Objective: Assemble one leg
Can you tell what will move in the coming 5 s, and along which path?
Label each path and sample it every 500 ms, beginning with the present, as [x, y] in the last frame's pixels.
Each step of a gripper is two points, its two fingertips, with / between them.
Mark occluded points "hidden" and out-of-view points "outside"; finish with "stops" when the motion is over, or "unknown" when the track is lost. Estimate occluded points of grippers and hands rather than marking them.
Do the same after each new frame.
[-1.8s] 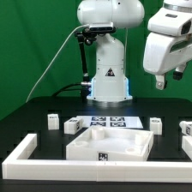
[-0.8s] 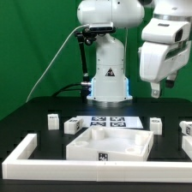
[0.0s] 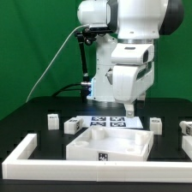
white square tabletop: [112, 145] [112, 145] [112, 145] [112, 145] [110, 146] [110, 146] [115, 147] [125, 149] [144, 150] [153, 150] [153, 150]
gripper: [131, 116]/[139, 108] [127, 124]/[133, 116] [123, 142]/[130, 131] [125, 141]/[130, 133] [127, 137]/[128, 136] [127, 137]/[128, 136] [126, 138]/[126, 137] [124, 139]/[124, 138] [145, 141]/[144, 140] [155, 141]/[155, 140] [156, 145]/[154, 137]

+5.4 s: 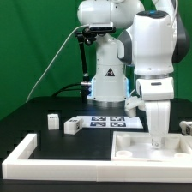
gripper: [156, 146]/[153, 136] [159, 133]/[159, 125] [163, 120]/[165, 113] [164, 120]/[180, 114] [178, 118]/outside [177, 119]/outside [178, 122]/outside [178, 124]/outside [181, 131]/outside [186, 131]/outside [188, 131]/outside

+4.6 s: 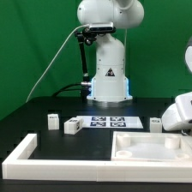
white table leg with markers: [190, 129] [190, 128] [187, 105] [186, 107] [189, 104] [186, 108] [183, 115] [184, 128] [186, 136] [186, 139] [187, 139]
gripper: [188, 131]/outside [187, 129]/outside [182, 104]/outside [183, 108]/outside [187, 101]/outside [182, 106]/outside [178, 110]/[189, 109] [178, 125]/[190, 124] [182, 132]/outside [181, 136]/outside [174, 138]/outside

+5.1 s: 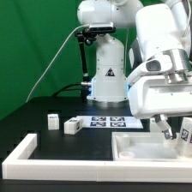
gripper: [173, 138]/outside [175, 133]/outside [177, 129]/outside [180, 133]/outside [173, 136]/outside [181, 134]/outside [182, 135]/outside [180, 134]/outside [180, 132]/outside [172, 132]/outside [173, 133]/outside

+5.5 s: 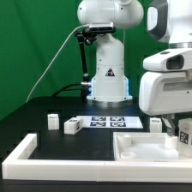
gripper: [176, 135]/outside [183, 135]/outside [181, 134]/outside [181, 134]/outside [180, 133]/outside [174, 133]/outside [174, 134]/outside [170, 136]/outside [175, 136]/outside [179, 136]/outside [180, 136]/outside

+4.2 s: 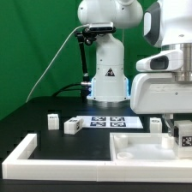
gripper: [177, 136]/[190, 136] [180, 136]/outside [182, 136]/outside [182, 136]/[190, 139] [176, 135]/outside [174, 136]/outside [172, 138]/outside [181, 137]/outside [180, 138]/outside [181, 137]/outside [181, 136]/[190, 140]

